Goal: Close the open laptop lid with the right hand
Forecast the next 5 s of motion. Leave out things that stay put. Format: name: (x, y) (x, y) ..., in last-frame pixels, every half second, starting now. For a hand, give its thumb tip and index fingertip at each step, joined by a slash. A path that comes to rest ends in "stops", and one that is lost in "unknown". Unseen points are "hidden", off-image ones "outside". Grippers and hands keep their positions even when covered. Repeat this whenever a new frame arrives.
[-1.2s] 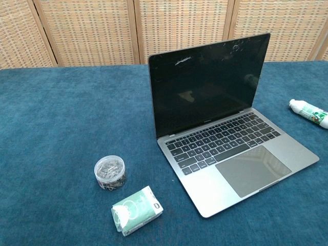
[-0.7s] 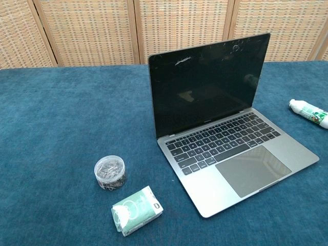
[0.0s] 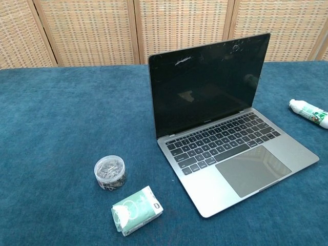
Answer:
right robot hand: outside outside (323, 36)/(275, 32) (292, 33)/(247, 31) (253, 32)/(214, 32) (222, 33)/(192, 35) (215, 38)/(186, 41) (204, 44)/(178, 47) (207, 43)/(186, 53) (210, 40)/(191, 54) (215, 36)/(198, 52)

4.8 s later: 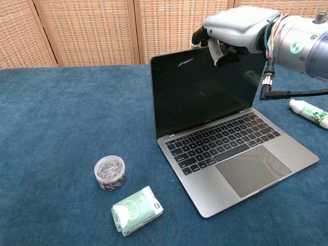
gray laptop: (224, 124) (225, 126) (228, 130) (230, 137) (233, 148) (236, 156) (235, 158) stops
right robot hand: (212, 39)/(195, 54) (220, 30)/(203, 50) (242, 36)/(224, 56) (262, 44)/(240, 64) (283, 63)/(257, 84) (291, 92)/(260, 110) (285, 125)/(258, 140) (285, 150)/(258, 163) (283, 164)/(257, 176) (294, 129)/(266, 141) (323, 142)/(293, 79)

